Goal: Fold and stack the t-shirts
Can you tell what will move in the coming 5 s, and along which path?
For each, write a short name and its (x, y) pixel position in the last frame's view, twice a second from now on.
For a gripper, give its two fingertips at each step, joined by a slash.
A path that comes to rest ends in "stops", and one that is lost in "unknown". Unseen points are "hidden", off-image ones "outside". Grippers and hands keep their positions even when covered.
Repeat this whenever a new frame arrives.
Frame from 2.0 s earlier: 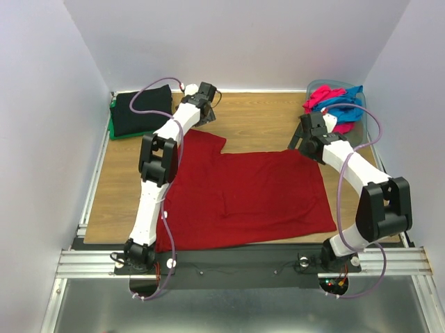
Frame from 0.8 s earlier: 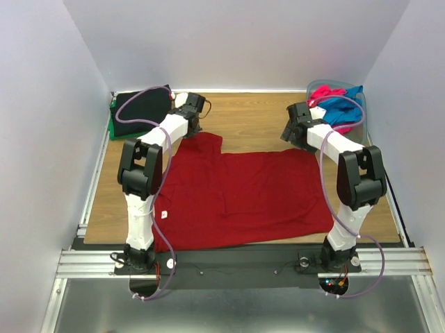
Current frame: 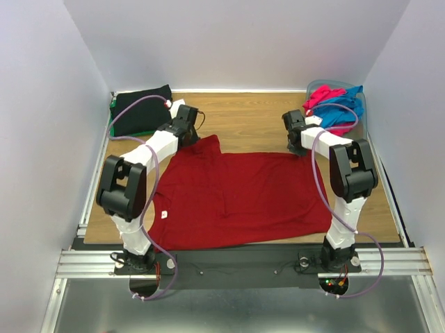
dark red t-shirt: (238, 196) (239, 198) (240, 206) (241, 209) stops
robot's left gripper: (191, 140)/(191, 140) (185, 156)/(185, 156) (183, 182)/(183, 182) (181, 198)/(181, 198) (177, 217)/(190, 205) (179, 210)/(197, 197) (189, 208)/(209, 197) (210, 227)/(232, 223) (204, 222)/(227, 220) (202, 208)/(225, 203) (230, 211)/(253, 211)
robot's right gripper: (300, 153)/(301, 153) (304, 155)/(304, 155) (306, 167)/(306, 167) (309, 173)/(309, 173) (311, 186)/(316, 189) (304, 174)/(325, 187) (288, 182)/(309, 191) (290, 183)/(311, 194) (292, 182)/(312, 193) stops

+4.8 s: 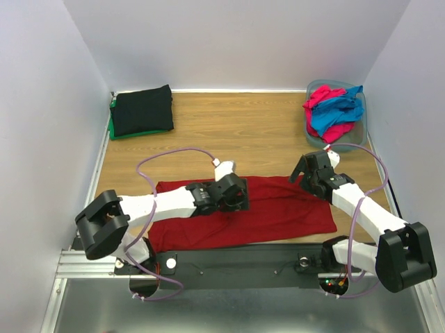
dark red t-shirt: (241, 212) (241, 212) (241, 212) (245, 192) (247, 173) (234, 174) (231, 173) stops
robot's left gripper: (225, 204)/(248, 203) (231, 214)/(254, 216) (190, 207)/(212, 198) (183, 194)/(202, 182) (217, 124)/(235, 118) (238, 118)/(254, 111) (237, 116)/(252, 108) (233, 114)/(249, 107) (211, 160)/(232, 155) (190, 234)/(210, 227) (206, 235)/(206, 235)
robot's right gripper: (292, 179)/(313, 190) (293, 177)/(313, 188) (290, 177)/(311, 187) (291, 169)/(310, 180) (281, 182)/(298, 194) (233, 232)/(251, 234) (229, 238)/(249, 235) (235, 226)/(255, 224) (249, 215)/(271, 216) (254, 227)/(275, 228) (259, 231)/(271, 232)

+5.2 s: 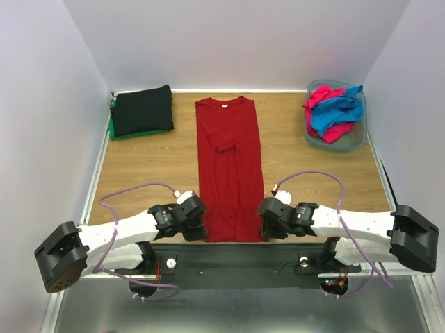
dark red t-shirt: (231, 171) (230, 170) (229, 155) (229, 148) (229, 146) (229, 146) (229, 146) (230, 149) (237, 164) (240, 168) (241, 158)
robot's left gripper: (207, 236)/(207, 236) (211, 228)/(211, 228) (211, 193)/(211, 193) (204, 165)/(204, 165) (200, 159)/(208, 155) (187, 169)/(206, 159) (194, 191)/(208, 183) (203, 191)/(203, 191) (215, 211)/(215, 211) (221, 195)/(221, 195) (211, 162)/(211, 162)
robot's right gripper: (260, 234)/(268, 235) (259, 229)/(259, 229) (254, 185)/(254, 185) (256, 158)/(256, 158) (252, 151)/(256, 152) (244, 157)/(265, 160) (255, 182)/(268, 186) (258, 186)/(260, 187) (271, 210)/(271, 210) (275, 185)/(276, 185) (273, 143)/(274, 143)

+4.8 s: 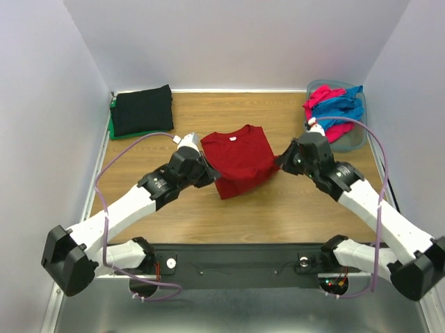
dark red t-shirt: (240, 160) (242, 156) (241, 151) (241, 151) (241, 151) (242, 147) (209, 133) (174, 110) (168, 104) (161, 96) (150, 95)
robot's left gripper: (218, 174)/(218, 174) (209, 148)/(209, 148) (208, 134)/(208, 134) (195, 145)/(212, 135) (206, 163)/(222, 155) (214, 149)/(214, 149) (186, 119)/(186, 119) (166, 94)/(166, 94) (163, 84)/(163, 84) (160, 75)/(160, 75) (142, 74)/(142, 74)
robot's right gripper: (277, 159)/(277, 159) (270, 133)/(270, 133) (263, 123)/(265, 124) (258, 127)/(277, 132) (276, 164)/(295, 170) (278, 170)/(296, 177) (282, 174)/(302, 182) (283, 176)/(303, 184) stops

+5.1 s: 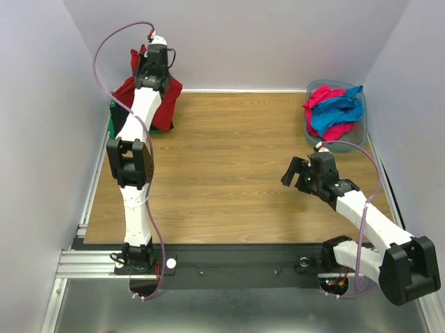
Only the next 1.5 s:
dark red t-shirt: (147, 96) (141, 108) stops
robot's left gripper: (134, 75)/(134, 75) (118, 98)/(138, 101) (110, 82)/(134, 71) (177, 180)/(199, 174)

